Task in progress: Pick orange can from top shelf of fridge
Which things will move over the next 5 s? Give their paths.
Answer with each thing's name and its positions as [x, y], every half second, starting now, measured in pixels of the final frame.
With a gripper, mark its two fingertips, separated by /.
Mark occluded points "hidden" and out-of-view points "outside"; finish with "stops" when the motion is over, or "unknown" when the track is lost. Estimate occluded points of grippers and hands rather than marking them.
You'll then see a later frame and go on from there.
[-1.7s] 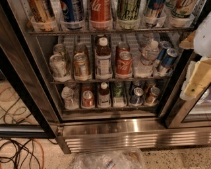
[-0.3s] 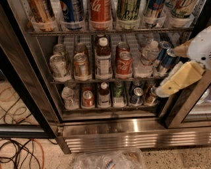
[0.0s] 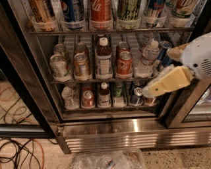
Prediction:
robot gripper: [144, 92]/[168, 53] [129, 89]/[157, 49] [124, 88]/[153, 48] [114, 87]/[151, 52] [100, 83]/[143, 52] [95, 72]/[139, 48] [103, 67]/[147, 47] [103, 67]/[147, 48] [91, 69]/[138, 47] [77, 71]/[126, 45] [63, 68]/[115, 40]

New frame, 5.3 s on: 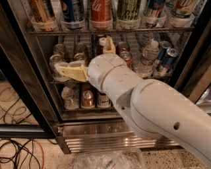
robot gripper: [56, 66]/[108, 38] [52, 60]/[105, 34] [47, 54]/[102, 31] [39, 48]/[96, 22] [25, 43]/[86, 17] [16, 40]/[79, 16] [16, 35]/[81, 15] [21, 32]/[76, 15] [27, 28]/[70, 15] [30, 27]/[65, 16] [30, 27]/[63, 16]

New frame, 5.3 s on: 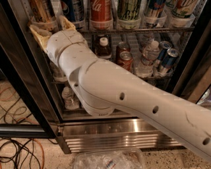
robot gripper: [31, 26]/[61, 17] [29, 25]/[60, 15] [27, 23]/[60, 14] [25, 19]/[57, 9] [22, 17]/[54, 7] [21, 17]/[53, 7] [21, 14]/[53, 6] [23, 13]/[54, 5] [25, 13]/[53, 5] [25, 12]/[54, 5] [26, 10]/[56, 4]

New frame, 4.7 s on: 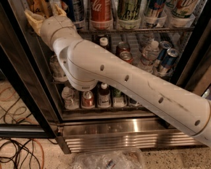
orange can: [41, 12] [41, 12] [41, 12] [41, 12] [41, 12] [41, 12] [41, 12] [41, 12] [42, 12] [45, 9] [45, 8]
robot gripper: [26, 11]/[55, 4] [26, 10]/[56, 4] [26, 10]/[57, 4] [26, 10]/[58, 4] [26, 10]/[56, 5] [27, 10]/[54, 6] [27, 10]/[54, 6] [27, 10]/[55, 6] [28, 10]/[55, 6] [29, 7]/[58, 3] [29, 7]/[59, 2]

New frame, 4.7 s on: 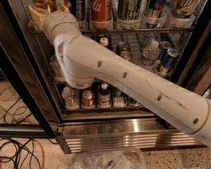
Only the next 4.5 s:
orange can: [45, 7] [44, 8] [43, 9] [44, 13] [50, 21] [57, 28] [70, 31] [79, 33] [73, 43] [74, 69]
robot gripper: [30, 6]/[59, 3] [29, 8]/[58, 2] [28, 10]/[57, 1] [29, 15]/[58, 4] [36, 27]/[62, 14] [43, 36]/[68, 22] [55, 41]/[80, 25] [65, 44]/[89, 26] [59, 52]/[82, 34] [60, 79]/[83, 60]

